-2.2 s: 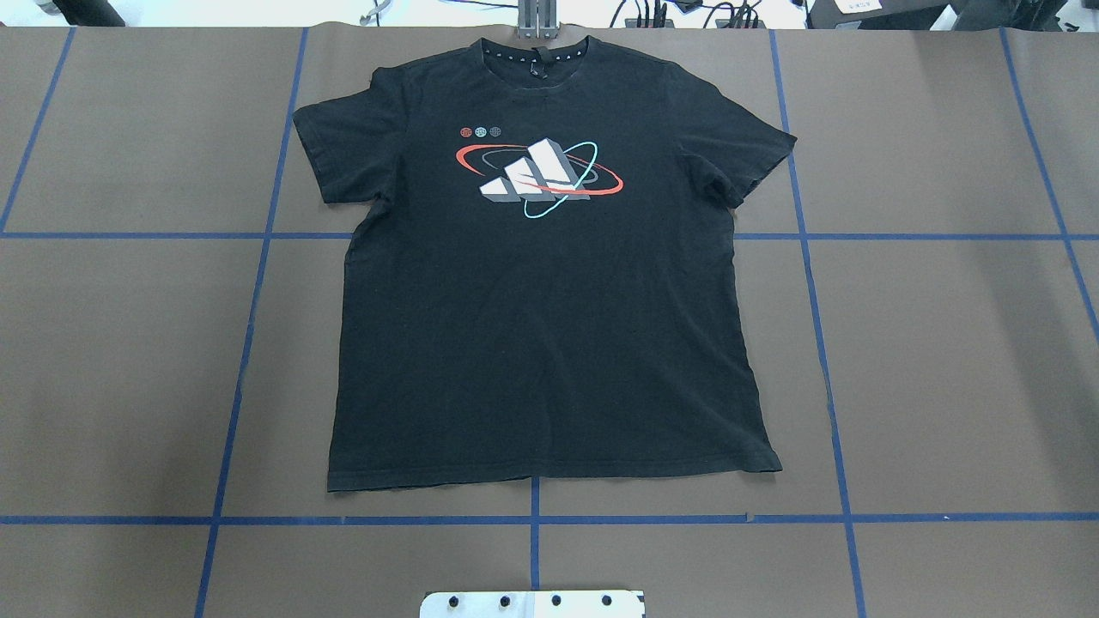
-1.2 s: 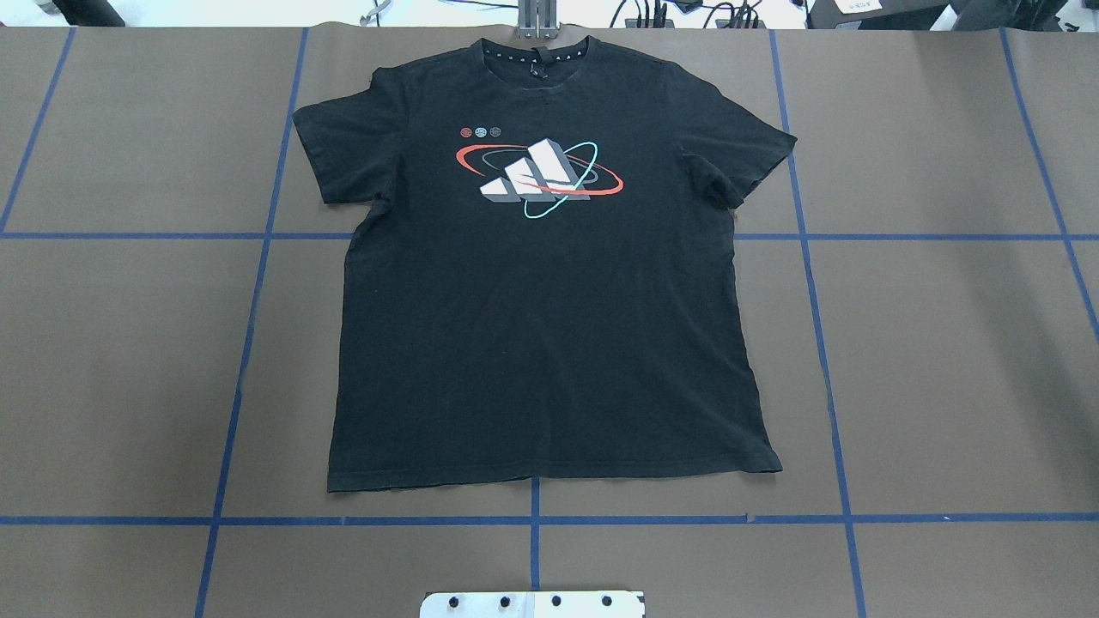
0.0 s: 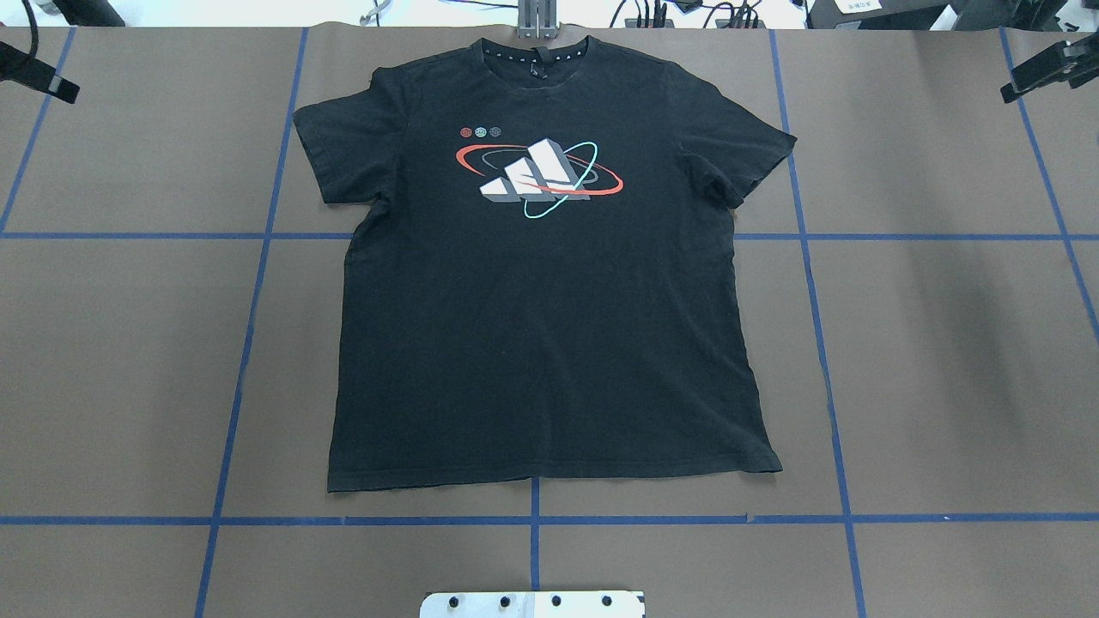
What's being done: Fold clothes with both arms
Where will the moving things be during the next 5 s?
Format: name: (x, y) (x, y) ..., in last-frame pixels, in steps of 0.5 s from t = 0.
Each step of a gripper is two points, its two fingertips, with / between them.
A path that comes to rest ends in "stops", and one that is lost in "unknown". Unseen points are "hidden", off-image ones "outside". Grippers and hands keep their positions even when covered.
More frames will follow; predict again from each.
robot's left gripper: (16, 74)/(73, 96) (118, 68)/(169, 83) (180, 60)/(232, 71) (203, 59)/(255, 68) stops
robot's right gripper: (1008, 95)/(1069, 81) (918, 91)/(976, 84) (820, 102)/(873, 92) (782, 112)/(831, 98) (767, 137)/(813, 122) (769, 140)/(808, 128) (769, 138)/(803, 127) (769, 139)/(800, 129) (771, 140)/(797, 132) stops

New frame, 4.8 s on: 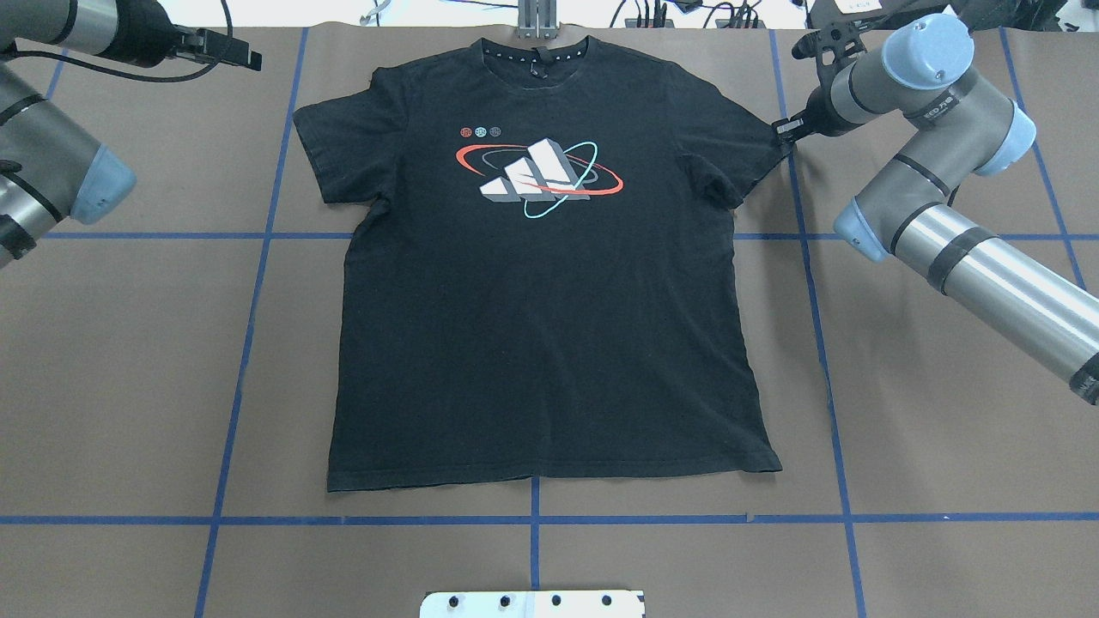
robot's left gripper: (208, 56)/(260, 63) (210, 54)/(261, 62) (209, 55)/(261, 62) (207, 56)/(259, 63) (207, 57)/(258, 64) (207, 56)/(258, 63) (207, 56)/(259, 63) (208, 55)/(260, 63) (244, 65)/(297, 68) (266, 87)/(312, 88) (278, 96)/(308, 97)
robot's right gripper: (777, 140)/(793, 135) (785, 138)/(786, 138) (770, 124)/(771, 124) (723, 107)/(724, 106) (645, 98)/(645, 98) (618, 93)/(618, 93) (606, 89)/(607, 89) (575, 79)/(599, 78) (566, 74)/(624, 84) (599, 91)/(657, 104) (620, 104)/(678, 116)

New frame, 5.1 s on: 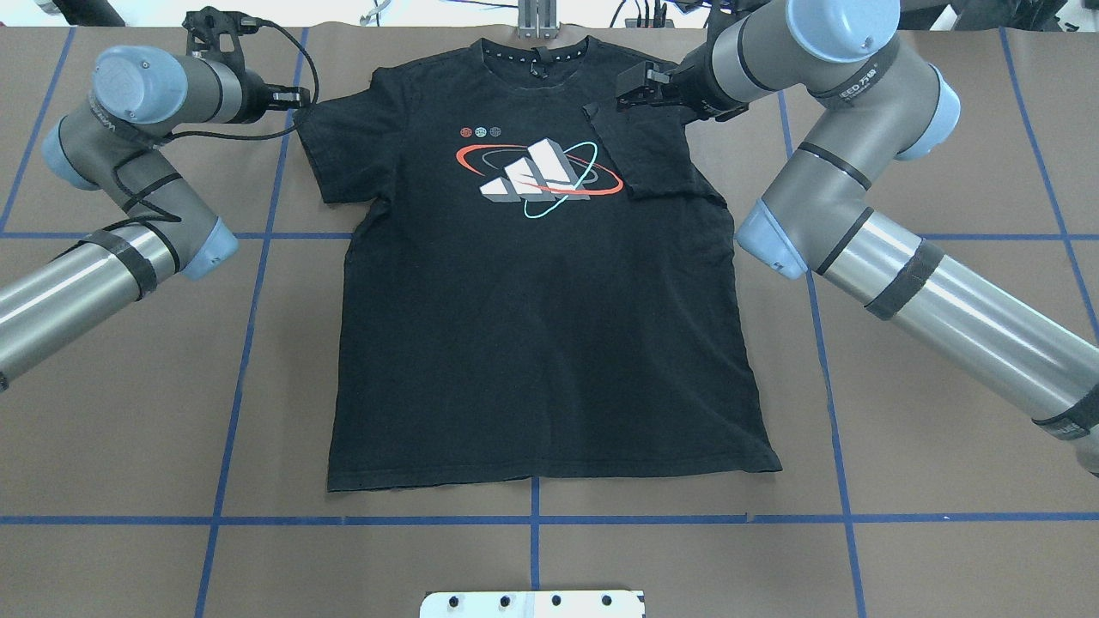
robot's left gripper: (279, 100)/(308, 101) (285, 113)/(312, 114) (286, 113)/(312, 114) (290, 116)/(314, 117) (296, 118)/(312, 118) (306, 117)/(308, 117) (325, 106)/(327, 106) (361, 95)/(362, 95) (419, 98)/(421, 98) (472, 82)/(474, 82) (472, 78)/(482, 75)

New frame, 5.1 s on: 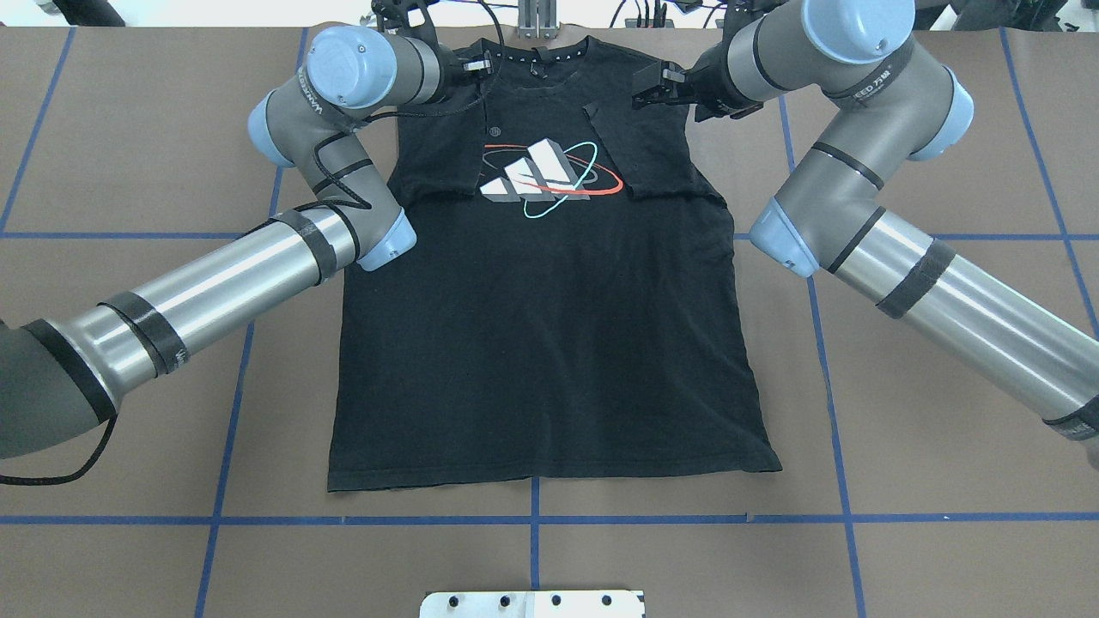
robot's left gripper: (468, 79)/(486, 75) (456, 80)/(507, 68) (436, 107)/(485, 91) (360, 178)/(410, 161) (273, 247)/(325, 231) (251, 259)/(304, 243) (255, 254)/(307, 238) stops
robot's right gripper: (638, 104)/(695, 115) (639, 106)/(696, 117) (657, 132)/(714, 145) (705, 188)/(766, 205) (747, 270)/(810, 286) (739, 384)/(803, 392) (735, 437)/(799, 440) (738, 449)/(797, 452) (742, 452)/(795, 454) (739, 462)/(791, 463) (740, 465)/(782, 466)

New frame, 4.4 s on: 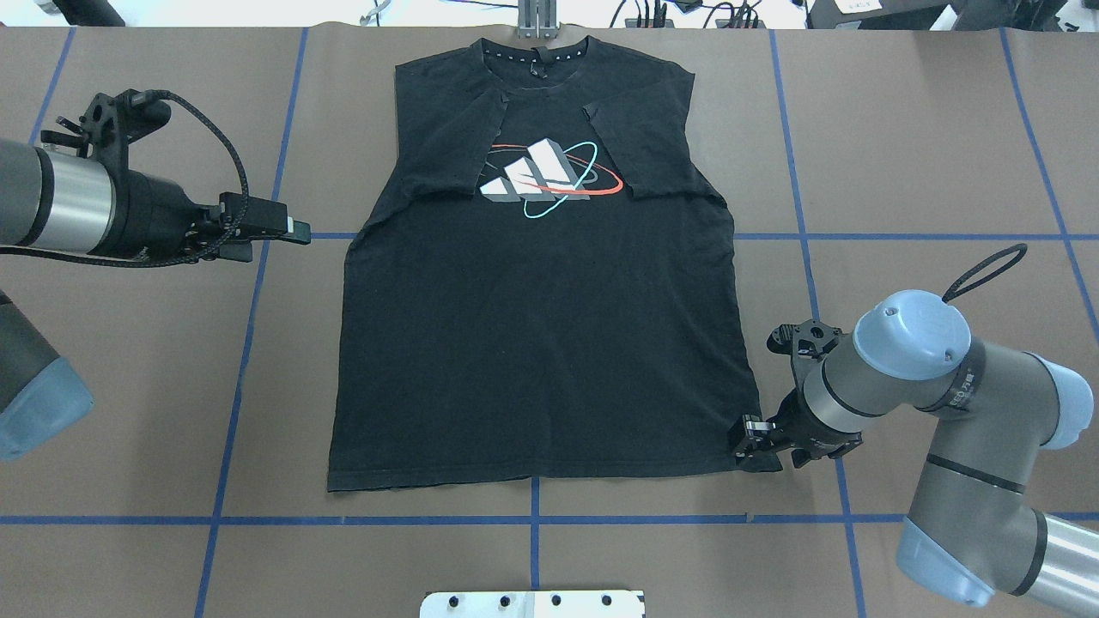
robot's left gripper: (255, 251)/(309, 235) (254, 250)/(307, 235) (254, 250)/(307, 234) (254, 250)/(307, 234) (252, 261)/(306, 245) (292, 346)/(347, 327) (309, 428)/(365, 410) (304, 448)/(364, 430) (312, 465)/(372, 448) (318, 474)/(379, 458) (321, 487)/(382, 473)
robot's right gripper: (739, 460)/(791, 462) (739, 465)/(785, 466) (744, 466)/(768, 467) (753, 467)/(755, 467) (748, 468)/(749, 468) (741, 465)/(743, 466) (739, 462)/(740, 462) (740, 456)/(741, 457) stops

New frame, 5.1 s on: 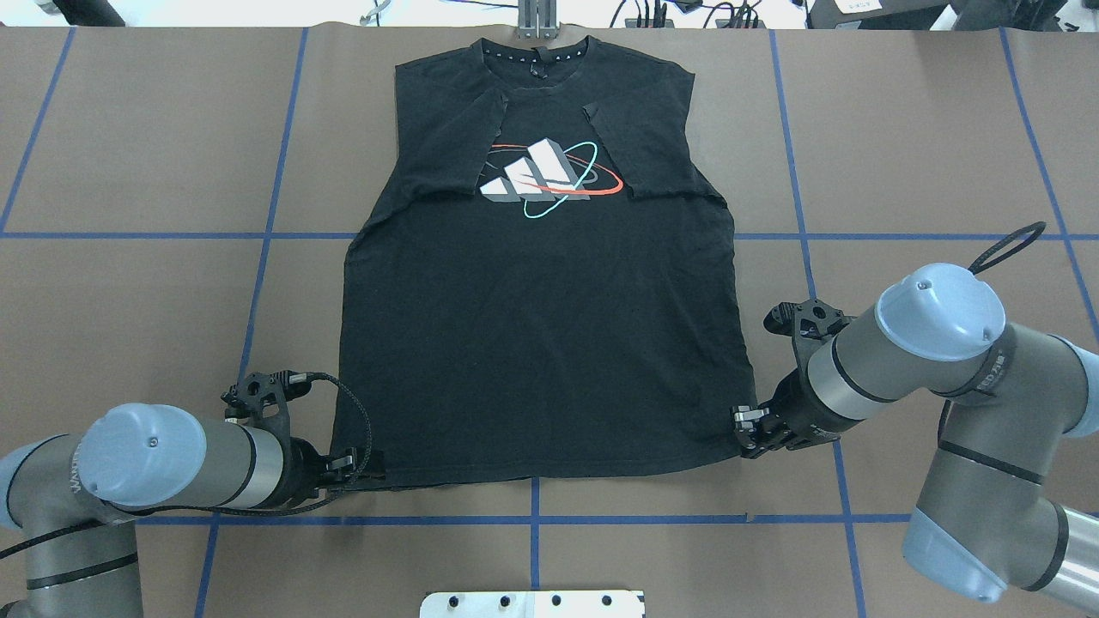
black printed T-shirt: (544, 273) (544, 273) (544, 273) (544, 273) (544, 273) (544, 278) (545, 295) (545, 352) (544, 414) (544, 420) (544, 401)
robot's left gripper: (321, 488)/(382, 474) (320, 489)/(381, 475) (330, 488)/(379, 477) (338, 487)/(375, 478) (355, 482)/(360, 481) (360, 477)/(362, 476) (331, 487)/(333, 486) (301, 550)/(303, 549) outside outside (285, 579)/(287, 578)
robot's right gripper: (745, 450)/(747, 451) (746, 450)/(748, 450) (748, 450)/(750, 450) (749, 450)/(751, 450) (750, 450)/(751, 450) (752, 445)/(753, 445) (768, 478)/(770, 478) (805, 535)/(806, 535) (846, 591)/(848, 592) (856, 589)/(858, 589) (862, 506)/(864, 507)

